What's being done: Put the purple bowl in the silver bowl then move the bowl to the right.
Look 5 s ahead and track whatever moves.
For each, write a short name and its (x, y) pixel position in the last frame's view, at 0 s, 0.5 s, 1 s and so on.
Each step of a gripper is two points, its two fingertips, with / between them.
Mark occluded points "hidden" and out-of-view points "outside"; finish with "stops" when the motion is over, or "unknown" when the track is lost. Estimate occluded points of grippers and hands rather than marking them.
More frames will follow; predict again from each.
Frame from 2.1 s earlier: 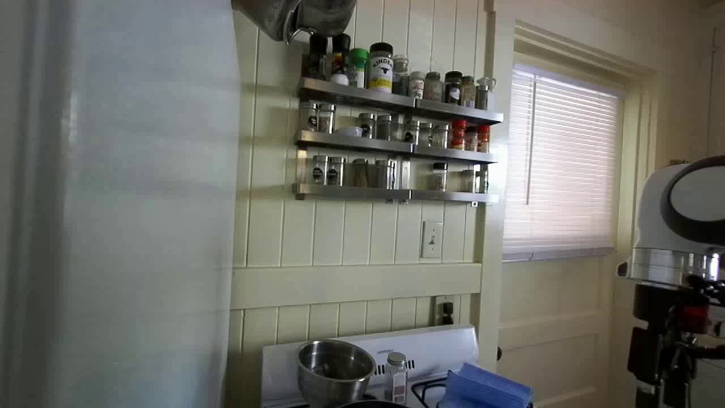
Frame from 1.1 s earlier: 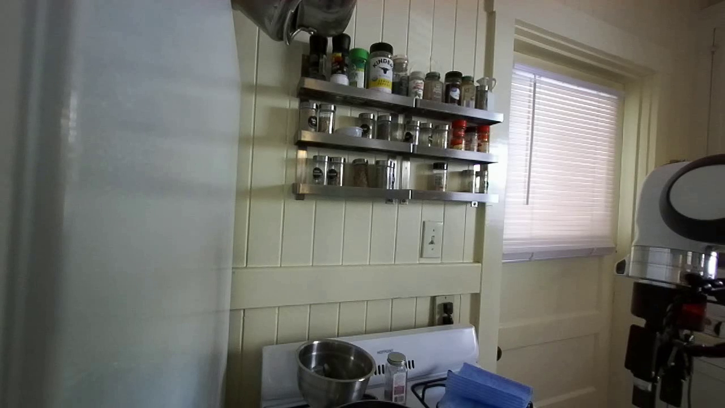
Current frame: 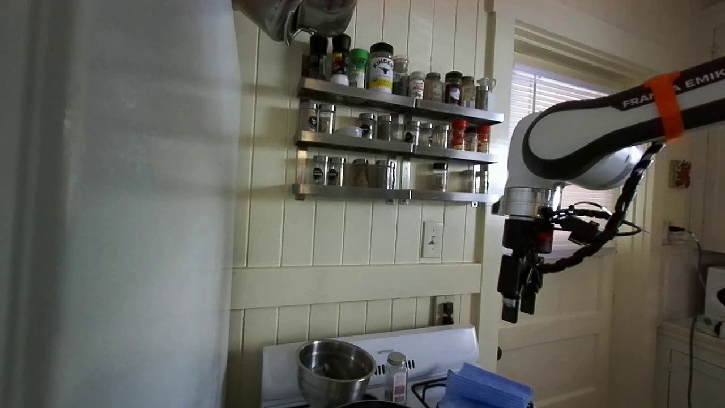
gripper: (527, 313)/(511, 321) (499, 303)/(481, 312) (427, 311)/(407, 321) (382, 352)/(362, 358) (373, 379)/(354, 382) (372, 377)/(354, 380) (380, 381)/(361, 386) outside outside outside outside

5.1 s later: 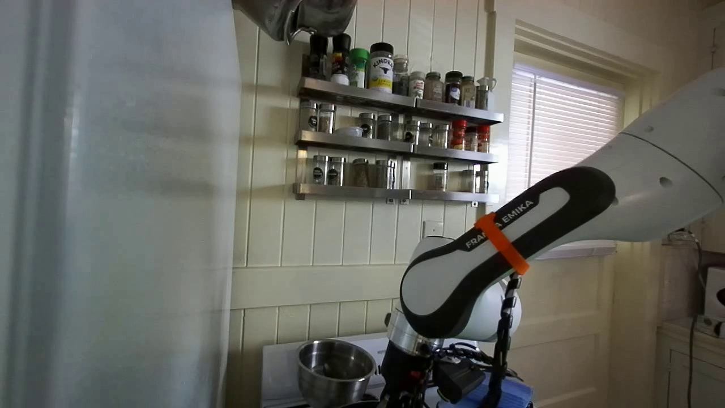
purple plastic bowl: hidden hidden (353, 346) (336, 342) (328, 342) (330, 345) (331, 348) (333, 353) (339, 355) (338, 356) (333, 356)
gripper: outside outside (372, 344)/(371, 344) (351, 348)/(350, 348) (347, 335)/(346, 335) (349, 340)/(347, 340) (354, 346)/(352, 346) (355, 351)/(353, 351) (354, 360)/(346, 361) (365, 361)/(339, 363) (367, 340)/(336, 341)

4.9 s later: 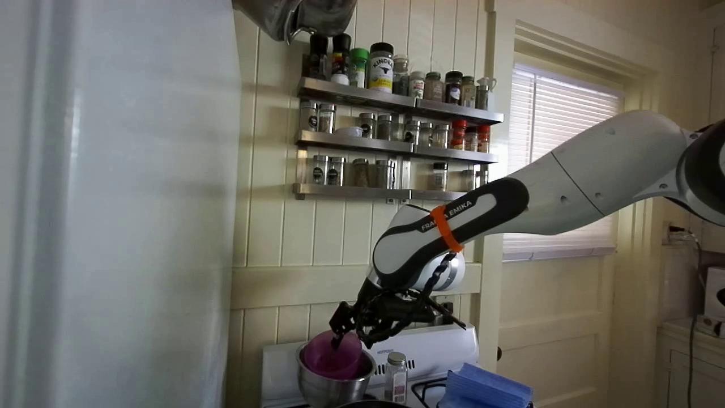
purple plastic bowl: (333, 356) (333, 356) (333, 356) (331, 357) (328, 359) (326, 360) (339, 349) (352, 339) (382, 330) (402, 341) (421, 340)
silver metal bowl: (336, 374) (336, 374) (335, 374) (334, 375) (332, 376) (330, 376) (339, 365) (348, 354) (374, 348) (395, 358) (415, 359)
gripper: (366, 346)/(335, 347) (379, 330)/(349, 329) (391, 347)/(362, 341) (386, 366)/(356, 358) (380, 369)/(359, 362) (365, 381)/(361, 379) (365, 379)/(362, 378) (375, 354)/(372, 353) (407, 340)/(404, 339) (419, 357)/(416, 356) (446, 347)/(444, 346)

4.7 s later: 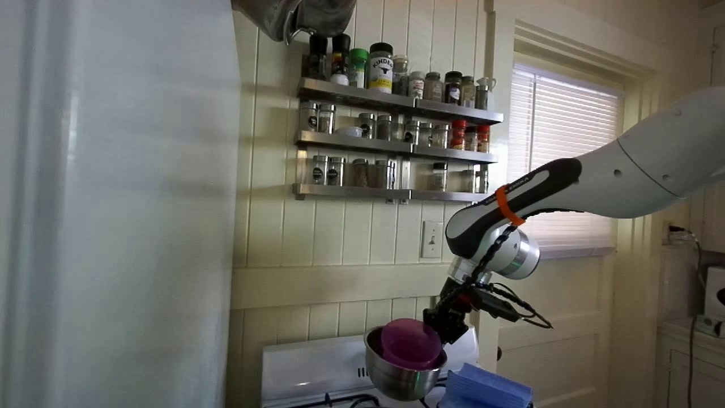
purple plastic bowl: (410, 346) (427, 337) (446, 328) (468, 330) (473, 338) (470, 346) (462, 346) stops
silver metal bowl: (404, 363) (420, 356) (438, 348) (460, 348) (467, 355) (466, 362) (459, 360) stops
gripper: (431, 357)/(429, 356) (448, 346)/(445, 346) (460, 343)/(458, 342) (486, 338)/(484, 338) (490, 351)/(488, 351) (488, 356)/(486, 356) (484, 354)/(478, 352) (492, 344)/(472, 338) (506, 326)/(484, 317) (506, 320)/(496, 306) (456, 334)/(444, 312)

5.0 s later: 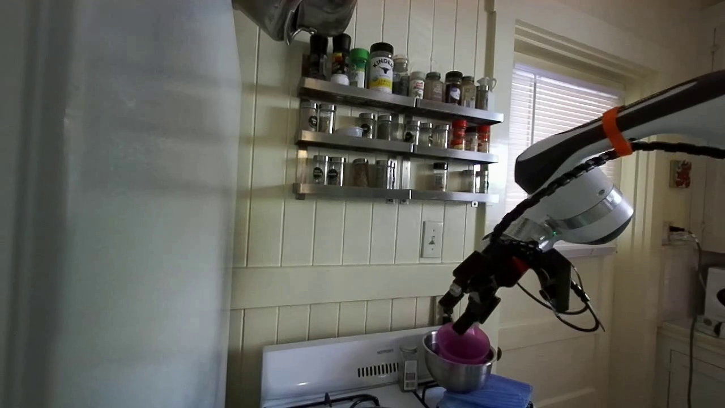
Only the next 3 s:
gripper: (456, 334)/(444, 312) (420, 383)/(388, 375) (443, 404)/(407, 393) outside/(433, 401) outside outside outside/(427, 399)

